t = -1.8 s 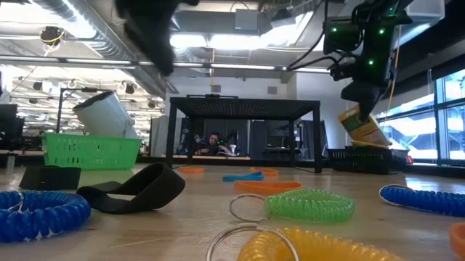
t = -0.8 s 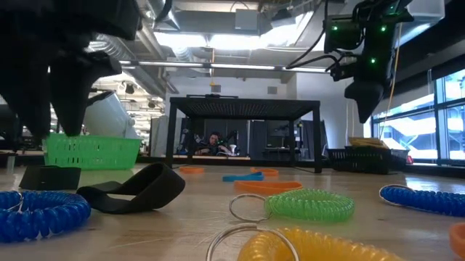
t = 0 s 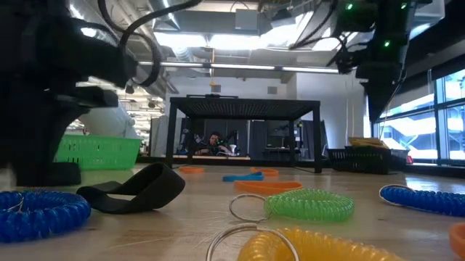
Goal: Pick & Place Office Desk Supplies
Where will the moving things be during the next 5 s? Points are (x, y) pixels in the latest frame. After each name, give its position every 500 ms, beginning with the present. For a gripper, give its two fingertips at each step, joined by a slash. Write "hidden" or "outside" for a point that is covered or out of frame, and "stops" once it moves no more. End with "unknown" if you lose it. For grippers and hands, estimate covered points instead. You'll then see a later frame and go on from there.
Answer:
wide black band: (52, 175) (172, 67) hidden hidden hidden hidden hidden hidden hidden hidden hidden
robot's left gripper: (37, 187)/(34, 188) (173, 79)/(173, 79) outside outside outside outside outside (259, 4)/outside (251, 20)/(260, 10) (227, 55)/(233, 43) (157, 112)/(137, 94)
robot's right gripper: (372, 121)/(375, 118) (351, 76)/(354, 84) outside outside outside outside outside (418, 39)/(418, 40) outside outside outside

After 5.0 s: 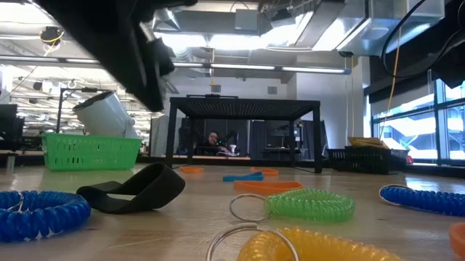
wide black band: (133, 189) (133, 189) (139, 192) (221, 73) hidden hidden hidden hidden hidden hidden hidden
robot's left gripper: (157, 112)/(137, 94) (146, 196)/(109, 199) (145, 207)/(142, 208) (224, 78)/(224, 77) outside outside outside outside outside (256, 35)/(265, 24) (250, 106)/(249, 98)
robot's right gripper: outside outside outside outside outside outside outside outside (453, 53)/(452, 54) outside outside

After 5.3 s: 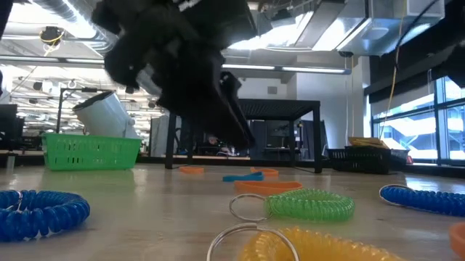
orange rubber band: (267, 188) (267, 188) (266, 189) (264, 125) (272, 23) hidden hidden hidden (426, 18) hidden hidden
robot's left gripper: (253, 149)/(246, 152) (261, 196)/(251, 203) (241, 209)/(240, 209) (259, 122)/(259, 122) outside outside outside outside outside (268, 10)/(273, 0) (264, 18)/(269, 8)
robot's right gripper: outside outside outside (380, 20)/(360, 49) outside outside outside outside outside outside outside

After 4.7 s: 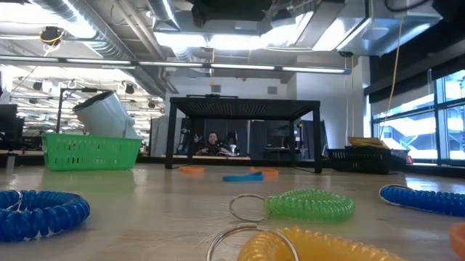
blue coil keychain: (35, 215) (35, 215) (35, 215) (35, 215) (37, 212) (68, 186) (144, 125) (219, 25) (193, 42) (129, 83) (100, 116)
robot's left gripper: (264, 17)/(270, 8) (264, 19)/(269, 9) (263, 19)/(268, 8) (112, 100)/(105, 77) (82, 193)/(24, 202) (87, 221)/(58, 234) (143, 163)/(142, 163) (238, 18)/(239, 17) (205, 36)/(206, 36) (125, 90)/(125, 90) (97, 115)/(97, 115)
robot's right gripper: outside outside outside outside outside outside outside (370, 86)/(367, 85) (369, 85)/(366, 84) (461, 106)/(433, 114) outside/(446, 113)

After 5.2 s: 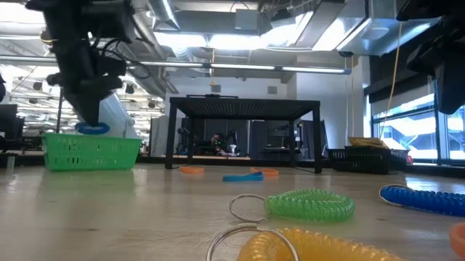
blue coil keychain: (428, 200) (428, 200) (428, 200) (428, 200) (428, 200) (428, 200) (428, 200) (426, 200) (425, 198) (426, 197) (363, 123)
robot's left gripper: (95, 125)/(95, 125) (91, 142)/(91, 142) (92, 141)/(96, 142) (118, 120)/(123, 119) (185, 51)/(188, 43) (189, 24)/(190, 14) (189, 24)/(190, 14) (189, 23)/(189, 14) (188, 20)/(188, 10) (188, 18)/(189, 10) (193, 6)/outside
robot's right gripper: outside/(446, 112) outside/(444, 110) outside/(443, 108) outside/(441, 108) (413, 21)/(383, 55) (361, 40)/(350, 61) (416, 82)/(379, 100) (420, 168)/(372, 168) (410, 206)/(362, 194) (401, 205)/(395, 204) (372, 146)/(370, 146)

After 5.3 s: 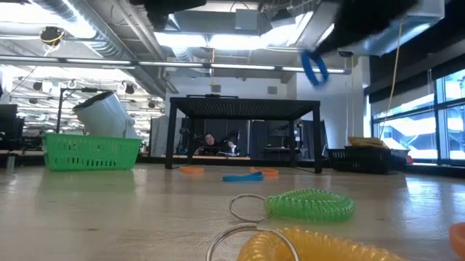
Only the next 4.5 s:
blue coil keychain: (315, 68) (283, 26) (264, 1) hidden hidden (240, 24) (166, 85) (114, 126) hidden hidden
robot's left gripper: (207, 0)/outside outside outside outside outside (250, 9)/(251, 7) (166, 92)/(167, 92) (104, 133)/(105, 134) (94, 140)/(98, 142) (109, 127)/(113, 128)
robot's right gripper: (309, 58)/(309, 58) outside outside outside outside outside (435, 3)/(409, 44) outside outside outside

